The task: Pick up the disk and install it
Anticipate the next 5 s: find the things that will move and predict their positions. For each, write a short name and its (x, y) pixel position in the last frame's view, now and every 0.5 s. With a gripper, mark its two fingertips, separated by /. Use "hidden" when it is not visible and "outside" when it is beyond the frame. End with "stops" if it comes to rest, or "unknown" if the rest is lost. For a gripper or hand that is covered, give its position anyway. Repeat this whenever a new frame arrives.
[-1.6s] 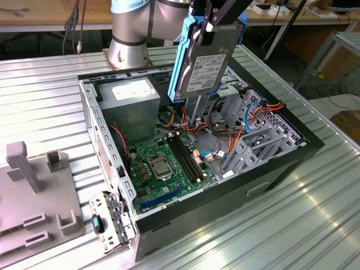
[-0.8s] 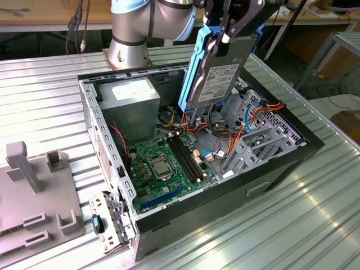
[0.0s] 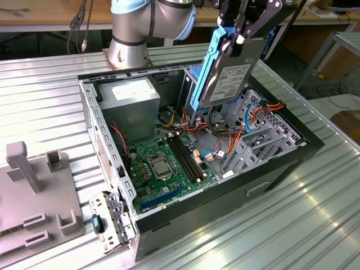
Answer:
hard disk in blue caddy: (231, 69) (240, 73) (249, 78) (258, 83) (263, 84) (267, 85) (271, 85) (275, 86) (280, 87) (282, 88) (283, 89)
gripper: (223, 45)/(233, 55) (234, 49)/(244, 59) (244, 55)/(255, 66) (253, 60)/(264, 71) (259, 62)/(271, 73) (265, 63)/(277, 73) (270, 64)/(282, 74) (275, 64)/(287, 75) (280, 65)/(291, 75) (282, 66)/(293, 77) (282, 67)/(294, 78)

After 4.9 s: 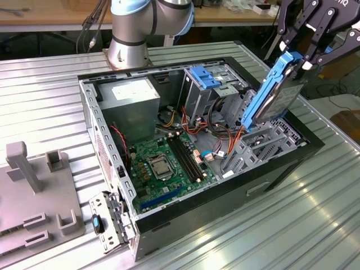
hard disk in blue caddy: (283, 89) (283, 91) (283, 93) (282, 97) (283, 103) (283, 110) (282, 111) (281, 112) (280, 113) (279, 114) (278, 116)
gripper: (282, 67)/(294, 77) (283, 69)/(294, 79) (281, 72)/(292, 83) (282, 76)/(293, 86) (283, 89)/(294, 99) (282, 91)/(293, 101) (281, 93)/(292, 103) (280, 94)/(291, 104) (279, 95)/(290, 105) (278, 96)/(289, 107) (278, 98)/(288, 108)

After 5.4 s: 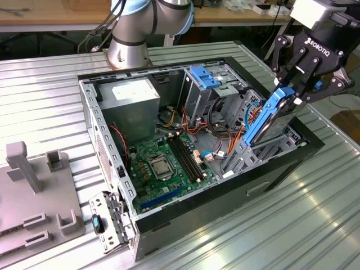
hard disk in blue caddy: (277, 117) (276, 118) (275, 119) (274, 121) (273, 122) (273, 123) (272, 124) (271, 125) (270, 126) stops
gripper: (277, 99)/(287, 109) (276, 100)/(286, 111) (275, 102)/(285, 112) (274, 103)/(284, 113) (273, 104)/(283, 114) (272, 105)/(282, 115) (271, 106)/(281, 116) (271, 108)/(280, 118) (270, 109)/(279, 119) stops

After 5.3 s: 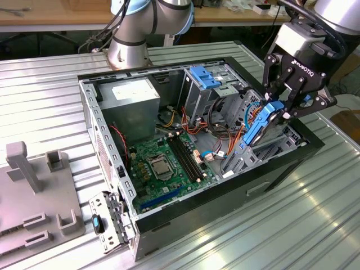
hard disk in blue caddy: (268, 128) (268, 129) (267, 130) (266, 131) (266, 131) (265, 132) (264, 133) (263, 134) (263, 135) stops
gripper: (268, 112)/(277, 122) (267, 113)/(276, 123) (266, 114)/(276, 124) (266, 115)/(275, 125) (265, 116)/(274, 126) (264, 117)/(273, 127) (263, 118)/(272, 128) (263, 119)/(272, 129) (262, 120)/(271, 130) stops

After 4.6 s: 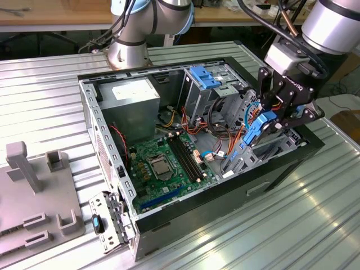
hard disk in blue caddy: (262, 136) (261, 136) (261, 137) (260, 138) (259, 139) (259, 140) (258, 140) (258, 141) (255, 144) (253, 148) (251, 151)
gripper: (261, 121)/(270, 131) (261, 122)/(269, 132) (260, 124)/(268, 133) (259, 125)/(267, 134) (258, 126)/(267, 135) (258, 127)/(266, 136) (257, 128)/(265, 137) (256, 128)/(265, 138) (256, 129)/(264, 139) (256, 129)/(264, 139) (254, 127)/(266, 141)

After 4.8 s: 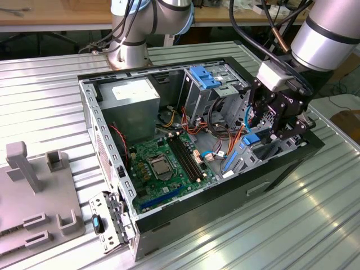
gripper: (255, 128)/(265, 140) (254, 127)/(266, 141) (256, 130)/(264, 139) (260, 134)/(260, 134) (260, 134)/(260, 134) (260, 134)/(260, 134) (260, 134)/(260, 134) (262, 133)/(262, 134) (269, 131)/(269, 131) (272, 129)/(272, 129) (275, 126)/(275, 126)

